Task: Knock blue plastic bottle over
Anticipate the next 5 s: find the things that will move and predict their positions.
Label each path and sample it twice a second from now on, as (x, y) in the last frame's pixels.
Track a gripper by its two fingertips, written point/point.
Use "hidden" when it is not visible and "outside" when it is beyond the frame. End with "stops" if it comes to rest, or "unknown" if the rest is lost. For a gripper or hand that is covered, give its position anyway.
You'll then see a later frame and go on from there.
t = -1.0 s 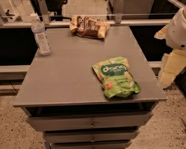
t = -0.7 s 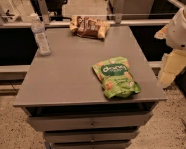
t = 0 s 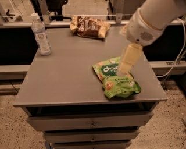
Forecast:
clear plastic water bottle: (41, 36) (41, 36) (41, 36) (41, 36) (41, 36) (41, 36) (39, 36) (36, 36) (35, 37) (43, 33) (57, 31)
robot gripper with yellow fingers: (120, 75)/(120, 32) (101, 69)/(105, 29) (83, 63)/(91, 26) (59, 56)/(72, 21) (41, 51)/(57, 19) (27, 48)/(46, 20) (22, 49)/(40, 25) (21, 49)/(35, 30) (25, 44)/(31, 36) (34, 40)/(40, 32) (50, 39)/(54, 30)

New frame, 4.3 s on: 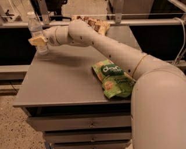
clear plastic water bottle: (38, 34) (52, 32) (66, 29) (75, 30) (71, 39) (67, 48) (65, 54) (63, 58) (60, 63) stops
robot gripper with yellow fingers: (29, 41)/(35, 33) (45, 40)/(50, 31) (61, 38)/(64, 29) (71, 40)/(73, 30) (70, 49)/(71, 37) (70, 57)/(69, 45) (69, 62)/(66, 46) (69, 66)/(63, 44) (68, 69)/(61, 41) (75, 67)/(71, 38) (84, 64)/(87, 36)

